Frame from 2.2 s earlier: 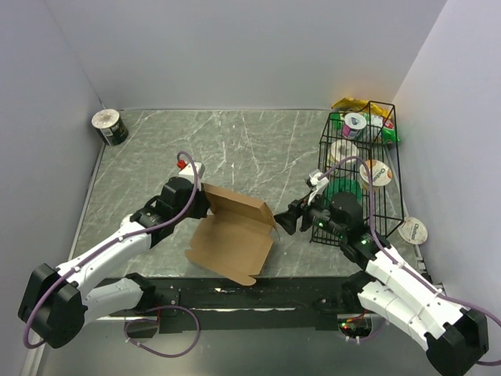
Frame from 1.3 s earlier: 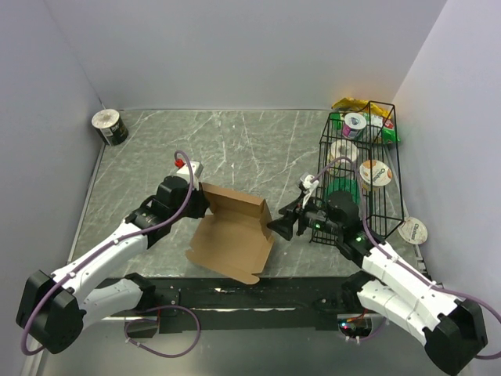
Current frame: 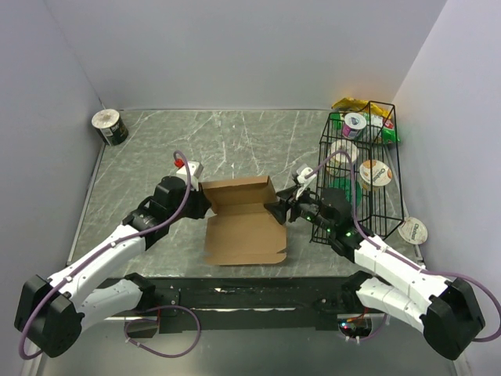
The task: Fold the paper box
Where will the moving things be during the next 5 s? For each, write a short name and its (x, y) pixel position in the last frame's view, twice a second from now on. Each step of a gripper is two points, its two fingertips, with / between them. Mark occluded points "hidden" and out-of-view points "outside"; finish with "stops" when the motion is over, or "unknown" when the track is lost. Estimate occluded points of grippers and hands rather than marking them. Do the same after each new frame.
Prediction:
robot's left gripper: (209, 203)/(210, 203) (211, 206)/(212, 206) (209, 209)/(210, 209) (197, 211)/(216, 215) (195, 198)/(222, 204) (225, 176)/(247, 189) (228, 175)/(242, 184) (232, 181)/(242, 188) stops
robot's right gripper: (264, 204)/(276, 193) (266, 190)/(276, 183) (263, 192)/(272, 188) (261, 203)/(270, 200) (263, 203)/(271, 200) (262, 203)/(271, 201) (263, 207)/(272, 204) (262, 207)/(276, 203) (282, 184)/(298, 184) (282, 179)/(296, 179) (274, 191)/(286, 186)

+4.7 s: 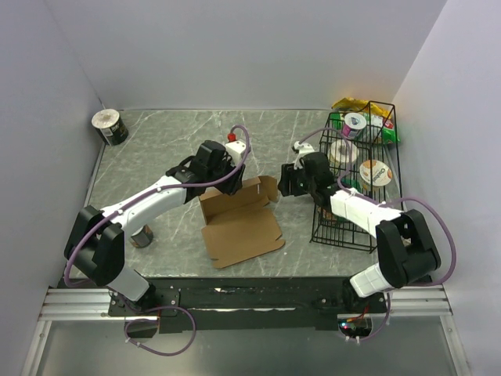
brown cardboard box: (240, 221) (239, 222) (239, 222) (239, 222) (241, 222) (243, 221) (253, 223) (250, 224) (250, 227) (251, 228) (256, 230)
robot's left gripper: (234, 182)/(241, 186) (234, 182)/(241, 186) (234, 182)/(241, 186) (235, 181)/(240, 186) (237, 183)/(240, 185) (239, 184)/(240, 186) (241, 186)/(243, 187) (225, 177)/(244, 190) (231, 186)/(248, 202) (236, 195)/(242, 202) (238, 198)/(243, 204)
robot's right gripper: (278, 186)/(291, 184) (270, 192)/(281, 185) (262, 195)/(270, 187) (258, 193)/(267, 185) (254, 190)/(262, 182) (248, 190)/(254, 182) (250, 184)/(252, 182) (256, 187)/(257, 186) (261, 193)/(262, 193) (264, 193)/(264, 193) (267, 191)/(268, 191)

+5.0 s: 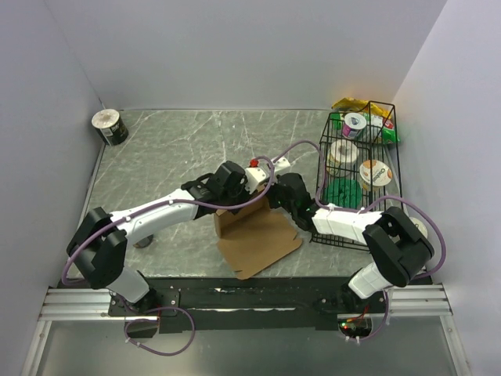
brown cardboard box: (256, 230) (258, 230) (259, 230) (259, 230) (259, 230) (258, 229) (259, 228) (259, 227) (255, 222) (255, 227) (241, 219)
robot's left gripper: (238, 198)/(243, 204) (242, 197)/(247, 203) (240, 199)/(245, 205) (238, 198)/(243, 204) (238, 198)/(243, 204) (239, 198)/(244, 204) (240, 196)/(245, 202) (242, 196)/(247, 202) (230, 190)/(248, 208) (216, 158)/(237, 175) (215, 181)/(234, 186)
robot's right gripper: (267, 191)/(268, 191) (272, 190)/(272, 190) (270, 195)/(275, 194) (268, 199)/(277, 196) (266, 197)/(274, 194) (267, 193)/(270, 192) (270, 192)/(271, 191) (272, 191)/(273, 191) (274, 194)/(275, 194) (274, 205)/(275, 205) (267, 213)/(269, 212)

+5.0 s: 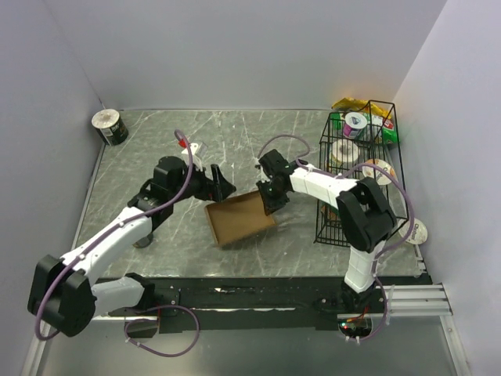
brown cardboard box: (240, 218) (240, 220) (240, 220) (240, 220) (233, 215) (231, 216) (231, 216) (231, 216) (233, 213) (236, 210) (238, 208)
robot's left gripper: (215, 183)/(235, 187) (210, 178)/(231, 179) (204, 182)/(225, 179) (211, 200)/(228, 197) (208, 225)/(223, 223) (204, 210)/(220, 207) (213, 178)/(231, 175) (219, 182)/(236, 180) (206, 204)/(223, 201) (199, 206)/(216, 205) (195, 190)/(213, 192)
robot's right gripper: (266, 214)/(269, 213) (255, 179)/(274, 176) (278, 213)/(295, 210) (257, 235)/(273, 232) (254, 204)/(272, 203) (265, 189)/(283, 187) (258, 247)/(274, 240) (243, 250)/(261, 242) (257, 233)/(276, 227) (263, 213)/(282, 207) (267, 202)/(284, 197)

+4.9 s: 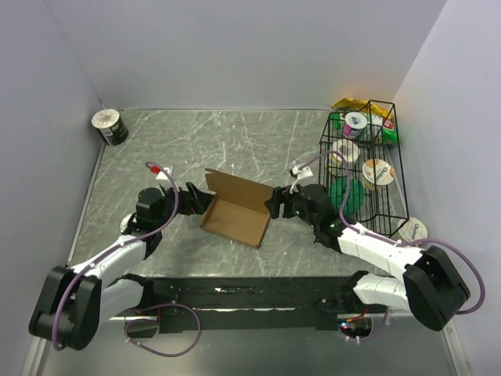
brown cardboard box: (238, 208) (238, 208) (240, 209) (243, 208) (244, 203) (241, 201) (239, 206) (239, 213) (240, 213) (243, 212) (248, 214)
robot's left gripper: (195, 193)/(213, 195) (201, 179)/(213, 184) (209, 178)/(216, 182) (213, 178)/(216, 180) (221, 180)/(223, 181) (213, 178)/(224, 185) (201, 181)/(216, 188) (210, 174)/(219, 181) (218, 181)/(221, 185) (222, 182)/(223, 182) (224, 193)/(224, 193)
robot's right gripper: (266, 202)/(284, 196) (271, 203)/(282, 200) (272, 201)/(279, 199) (274, 201)/(277, 200) (276, 198)/(277, 198) (274, 199)/(274, 199) (270, 207)/(270, 207) (271, 213)/(271, 213) (272, 213)/(272, 213) (274, 209)/(274, 209) (279, 203)/(286, 199)

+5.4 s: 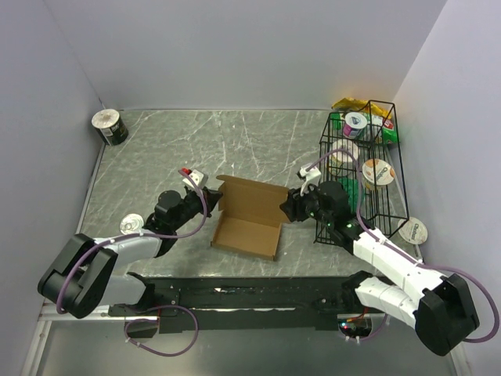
brown cardboard box: (250, 216) (249, 216) (249, 216) (249, 215) (248, 218) (250, 215) (253, 214) (256, 216) (257, 222) (260, 223) (261, 222)
robot's left gripper: (222, 193)/(222, 193) (221, 192)/(221, 192) (220, 194)/(220, 194) (220, 196)/(220, 196) (222, 198)/(222, 198) (222, 199)/(222, 199) (227, 195)/(227, 195) (230, 198)/(230, 198) (234, 202)/(234, 202) (237, 202)/(237, 202) (239, 202)/(239, 202)
robot's right gripper: (280, 206)/(289, 201) (284, 210)/(285, 209) (282, 207)/(282, 207) (281, 204)/(281, 204) (282, 208)/(282, 208) (282, 206)/(282, 206) (284, 198)/(284, 198) (288, 208)/(288, 208) (291, 217)/(291, 217) (293, 219)/(293, 219) (295, 219)/(295, 219)

